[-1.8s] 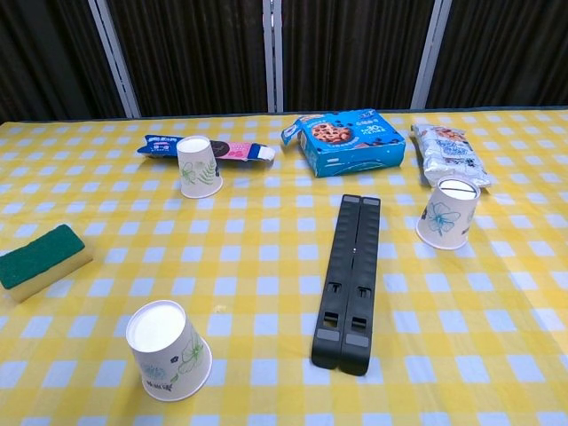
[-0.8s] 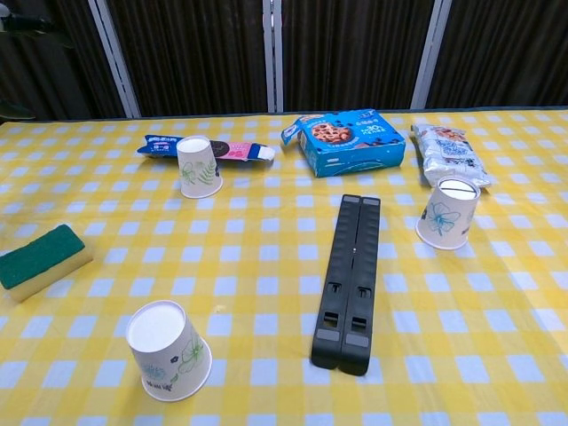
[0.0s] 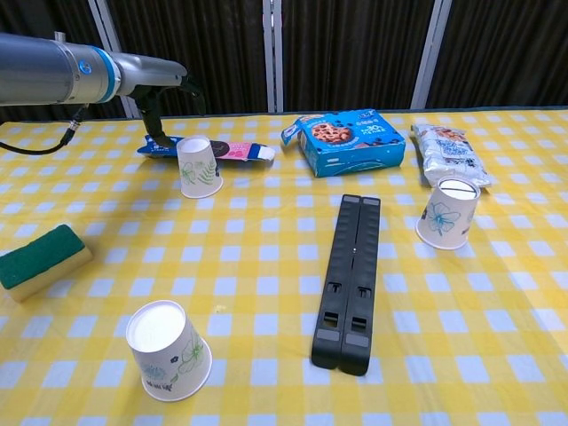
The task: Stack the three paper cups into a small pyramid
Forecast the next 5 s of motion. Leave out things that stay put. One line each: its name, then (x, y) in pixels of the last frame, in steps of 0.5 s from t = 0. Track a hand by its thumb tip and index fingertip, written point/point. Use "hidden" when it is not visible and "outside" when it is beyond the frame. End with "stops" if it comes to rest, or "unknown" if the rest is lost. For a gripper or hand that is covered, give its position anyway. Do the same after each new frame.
white paper cup with green fern print: (199, 167) (199, 167) (199, 163) (215, 164) (247, 194) (251, 274) (243, 316) (230, 330) (231, 341) (233, 346) (233, 346)
white paper cup with green flower print: (169, 351) (169, 351) (169, 351) (169, 351) (169, 351) (169, 351) (169, 351) (166, 353) (160, 354) stops
left robot hand: (172, 145)/(202, 113) (179, 159)/(206, 129) (181, 161)/(202, 134) (194, 160)/(217, 134) (219, 188)/(255, 162) (216, 264)/(268, 244) (208, 302)/(264, 286) (195, 315)/(252, 302) (190, 322)/(273, 295) (173, 286)/(270, 231) (91, 206)/(163, 133)

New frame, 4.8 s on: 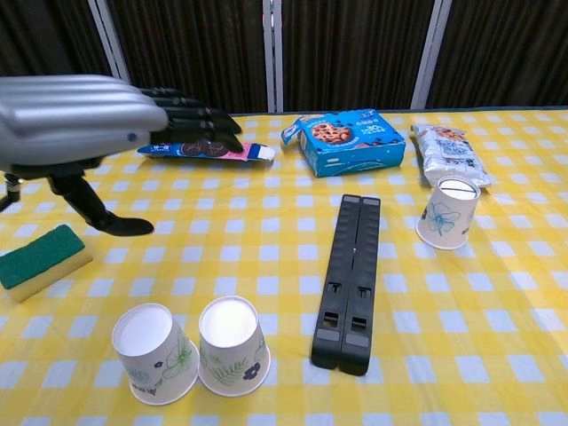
white paper cup with blue flower and black line: (448, 213) (448, 213) (448, 213) (448, 213) (448, 213) (448, 210) (421, 195) (355, 204) (276, 253) (223, 278) (187, 296)
left robot hand: (151, 228)/(240, 150) (2, 173)/(48, 107) outside outside outside outside outside outside outside outside outside
right robot hand: outside outside (566, 167)/(542, 124) (512, 191)/(479, 149) (488, 208)/(456, 170) (477, 208)/(454, 175) (451, 192)/(430, 156) (389, 197)/(363, 157) (313, 243)/(279, 198) (263, 266)/(225, 216) (226, 285)/(190, 233)

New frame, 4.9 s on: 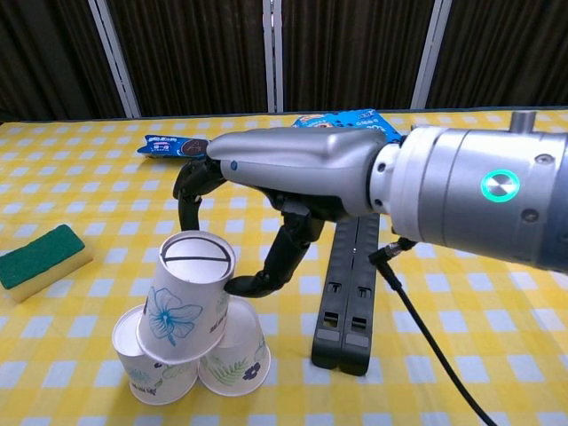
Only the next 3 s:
right robot hand: (226, 287)/(190, 233) (226, 281)/(191, 230) (226, 287)/(179, 230) (248, 262)/(191, 195) (371, 184)/(320, 113) outside outside

